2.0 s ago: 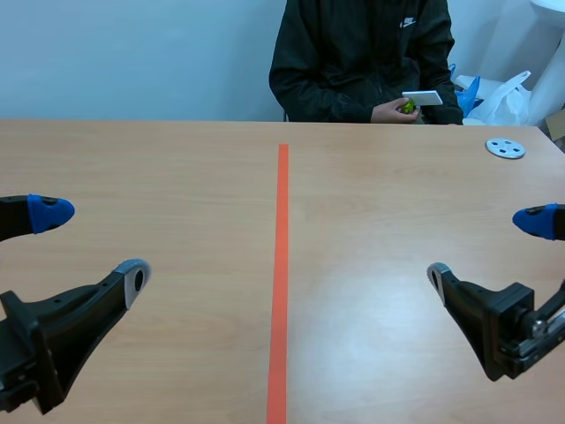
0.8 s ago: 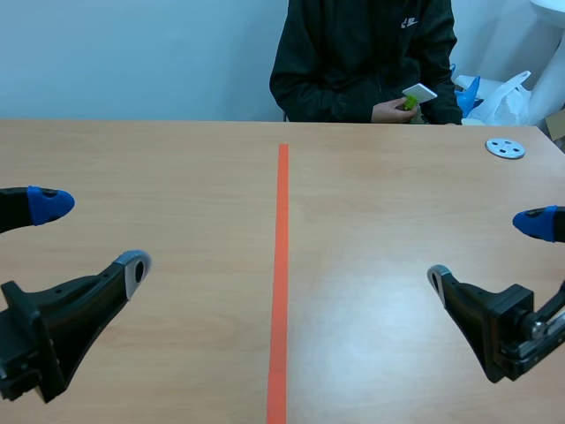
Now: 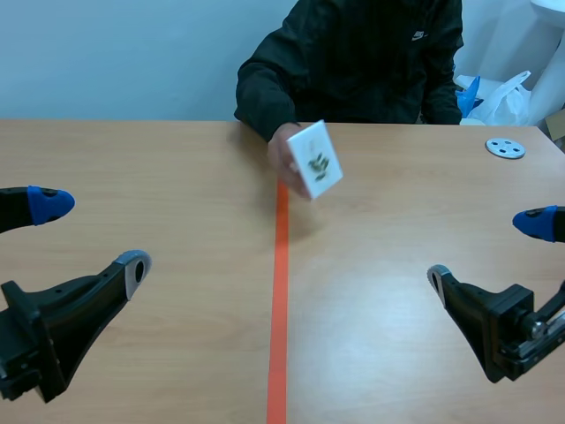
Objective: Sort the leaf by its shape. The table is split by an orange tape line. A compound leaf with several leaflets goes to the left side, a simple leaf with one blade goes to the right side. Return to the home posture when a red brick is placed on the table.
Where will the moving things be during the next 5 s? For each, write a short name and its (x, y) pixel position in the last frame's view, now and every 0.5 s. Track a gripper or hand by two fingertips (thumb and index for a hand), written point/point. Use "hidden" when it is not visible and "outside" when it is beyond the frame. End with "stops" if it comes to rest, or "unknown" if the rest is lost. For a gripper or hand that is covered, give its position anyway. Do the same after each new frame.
white card with leafy sprig on lime brick: (314, 161) (280, 280) (281, 285) (281, 285) (281, 285) (281, 285) (281, 285) (281, 285) (281, 285) (279, 287) (275, 291)
hand on the left: (305, 146)/(305, 177) (298, 256)/(272, 262) (315, 256)/(278, 256) (397, 144)/(389, 148) (417, 120)/(417, 125) (423, 112)/(425, 119) (428, 102)/(432, 112) (435, 95)/(443, 106) (421, 101)/(430, 109) outside outside
robot's right gripper: (438, 271)/(517, 224) (438, 271)/(517, 224) (438, 271)/(517, 224) (438, 271)/(517, 224) (438, 271)/(517, 224) (439, 277)/(517, 229) (429, 267)/(503, 221) (348, 299)/(405, 251) (274, 314)/(325, 264) (246, 314)/(289, 267) (267, 291)/(271, 287)

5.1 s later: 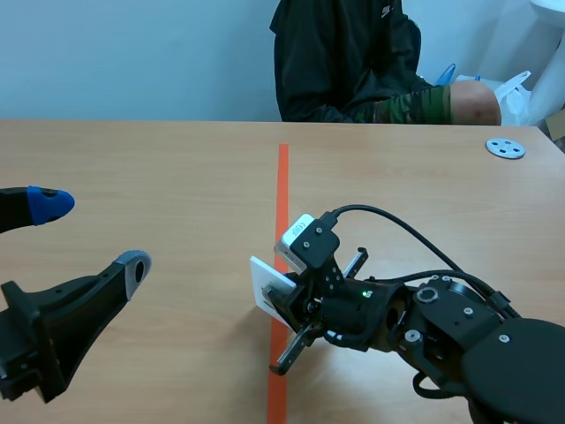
white card with leafy sprig on lime brick: (275, 291) (290, 230) (447, 161) (479, 180) (483, 217) (479, 221) stops
tall white card with narrow leaf on blue brick: hidden hidden hidden hidden hidden hidden hidden (454, 48) (423, 46) (364, 72) (289, 214)
hand on the left: outside outside (446, 102)/(456, 117) (456, 86)/(467, 99) (446, 84)/(465, 91) (451, 84)/(469, 89) (451, 81)/(468, 89) (437, 73)/(451, 79) (401, 64)/(414, 65) (361, 90)/(372, 97) (311, 234)/(289, 248)
hand on the right: outside outside (486, 83)/(494, 83) (496, 19)/(507, 18) (505, 62)/(510, 74) outside outside (464, 18)/(469, 33) (444, 23)/(447, 46) (443, 44)/(442, 59) (443, 87)/(450, 99)
robot's right gripper: (268, 290)/(270, 287) (280, 232)/(283, 229) (437, 159)/(441, 158) (473, 175)/(476, 175) (479, 208)/(483, 208) (466, 207)/(498, 207) (485, 160)/(541, 157) (434, 180)/(505, 159) (397, 231)/(473, 195) stops

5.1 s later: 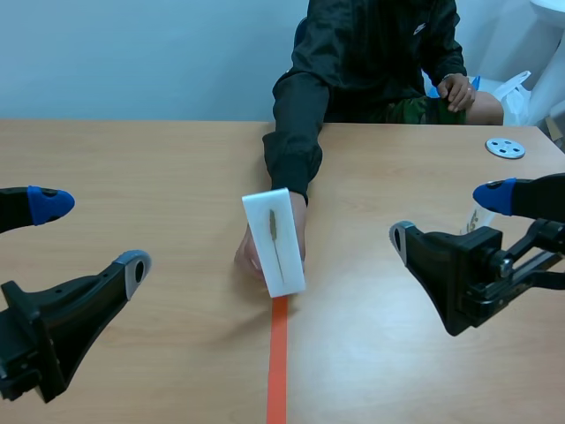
tall white card with narrow leaf on blue brick: (274, 243) (284, 269) (284, 269) (284, 269) (284, 269) (284, 269) (284, 269) (284, 269) (286, 269) (278, 245) (211, 196)
hand on the left: (301, 262)/(273, 278) (305, 279)/(277, 287) outside outside outside outside outside (432, 76)/(445, 85) (428, 34)/(455, 36) (416, 3)/(454, 2) (430, 5)/(464, 6)
hand on the right: (443, 95)/(452, 107) (450, 83)/(461, 92) (477, 18)/(499, 7) outside outside outside outside (423, 82)/(434, 108) (421, 3)/(441, 0) (426, 4)/(458, 4) (434, 8)/(466, 9)
robot's left gripper: (68, 206)/(136, 253) (68, 206)/(136, 253) (68, 206)/(136, 253) (99, 222)/(162, 272) (155, 273)/(208, 320) (220, 271)/(267, 319) (254, 261)/(299, 308) (262, 258)/(308, 301) (275, 270)/(294, 288) (285, 277)/(286, 278) (211, 178)/(212, 178)
robot's right gripper: (400, 231)/(476, 197) (400, 231)/(476, 197) (400, 231)/(476, 197) (400, 234)/(476, 200) (400, 236)/(476, 202) (401, 238)/(476, 203) (401, 242)/(476, 206) stops

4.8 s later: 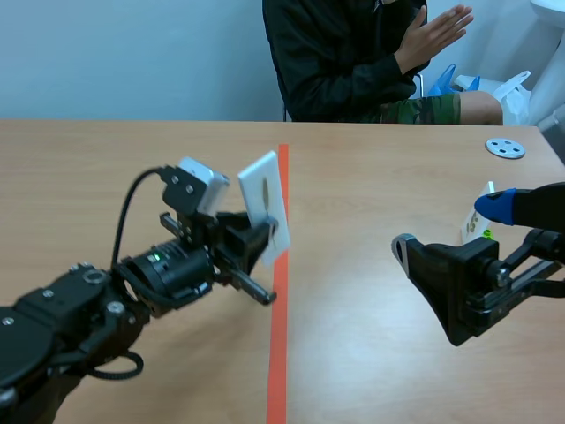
tall white card with narrow leaf on blue brick: (264, 209) (132, 177) (61, 168) (39, 194) (32, 209) stops
white card with star-shaped leaf on green brick: hidden hidden hidden hidden hidden hidden (421, 42) (355, 120) (282, 242) (281, 281) (281, 281)
hand on the left: (424, 7)/(463, 6) (440, 2)/(466, 6) (436, 80)/(443, 89) (438, 82)/(444, 89) (441, 86)/(447, 92) (426, 70)/(435, 74) (412, 54)/(424, 57) (351, 120)/(351, 133) (297, 232)/(271, 247) (323, 248)/(299, 249) (373, 178)/(362, 181)
hand on the right: (430, 9)/(465, 9) (441, 6)/(468, 9) (398, 11)/(389, 2) (456, 87)/(463, 92) outside outside (439, 22)/(448, 37) (457, 70)/(462, 83) (469, 92)/(477, 105) (470, 92)/(478, 105) outside
robot's left gripper: (270, 226)/(270, 227) (109, 149)/(110, 149) (67, 176)/(68, 175) (45, 200)/(46, 200) (33, 213)/(38, 212) (3, 200)/(43, 198) outside/(3, 133) (57, 148)/(108, 194) (90, 226)/(146, 269) (113, 229)/(170, 269) (122, 238)/(182, 294)

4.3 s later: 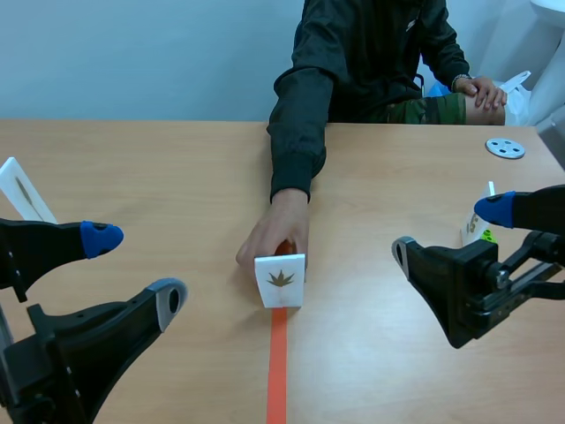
white card with star-shaped leaf on green brick: (281, 281) (281, 281) (281, 281) (281, 281) (281, 281) (281, 281) (281, 281) (281, 282) (273, 282) (186, 261) (100, 240)
hand on the left: (303, 276)/(274, 276) (353, 206)/(337, 208) (404, 136)/(400, 140) (444, 80)/(451, 85) (444, 80)/(451, 85) (444, 78)/(451, 84) stops
robot's left gripper: (118, 238)/(173, 281) (112, 238)/(172, 287) (155, 261)/(211, 315) (177, 268)/(227, 318) (219, 269)/(271, 312) (245, 256)/(294, 299) (261, 261)/(287, 285) (283, 277)/(290, 285) (287, 280)/(288, 280) (218, 236)/(218, 237) (96, 218)/(97, 218)
robot's right gripper: (401, 246)/(476, 210) (401, 245)/(476, 210) (401, 245)/(476, 210) (401, 245)/(476, 210) (401, 243)/(476, 208) (401, 242)/(476, 207) (400, 241)/(476, 208) (403, 239)/(479, 207) (402, 244)/(478, 212) (402, 242)/(479, 210) (402, 226)/(479, 195)

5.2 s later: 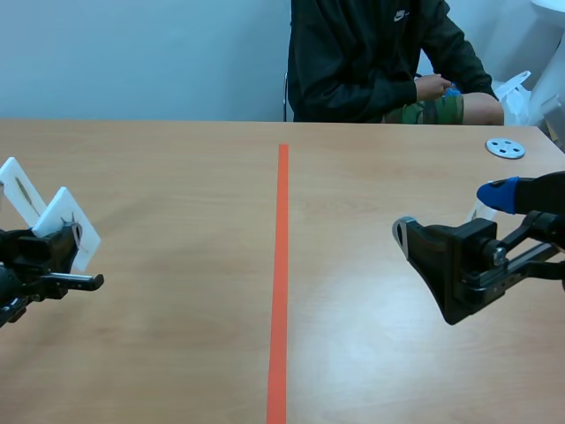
white card with star-shaped leaf on green brick: (65, 231) (53, 240) (40, 249) (36, 250) (40, 253) (43, 254) (43, 254) (43, 254) (43, 254) hidden hidden
white card with fern leaf on yellow brick: hidden hidden hidden hidden (451, 85) (449, 61) (441, 55) (427, 48) (370, 90) (284, 199) (281, 278)
hand on the left: (442, 76)/(451, 84) (444, 79)/(453, 86) (446, 82)/(455, 89) (446, 82)/(456, 88) (444, 82)/(453, 88) (443, 74)/(459, 85) (436, 69)/(448, 76) (417, 63)/(429, 67) (359, 102)/(365, 112) (290, 193)/(273, 216) (305, 255)/(273, 255)
hand on the right: outside outside outside outside (447, 72)/(450, 81) (447, 48)/(458, 49) (443, 45)/(451, 54) (439, 48)/(439, 69) (428, 77)/(429, 90) (421, 95)/(430, 98) (423, 95)/(433, 99)
robot's left gripper: (69, 228)/(70, 228) (54, 236)/(55, 236) (38, 248)/(38, 248) (35, 246)/(36, 246) (33, 247)/(37, 246) (24, 247)/(43, 243) outside/(34, 191) (41, 142)/(111, 166) (149, 228)/(207, 268) (158, 236)/(219, 270) (158, 236)/(219, 270)
robot's right gripper: (402, 227)/(479, 195) (402, 227)/(479, 195) (402, 227)/(479, 195) (402, 227)/(479, 195) (402, 227)/(479, 195) (402, 227)/(479, 195) (402, 227)/(479, 196) (409, 224)/(487, 193) (418, 219)/(497, 188) stops

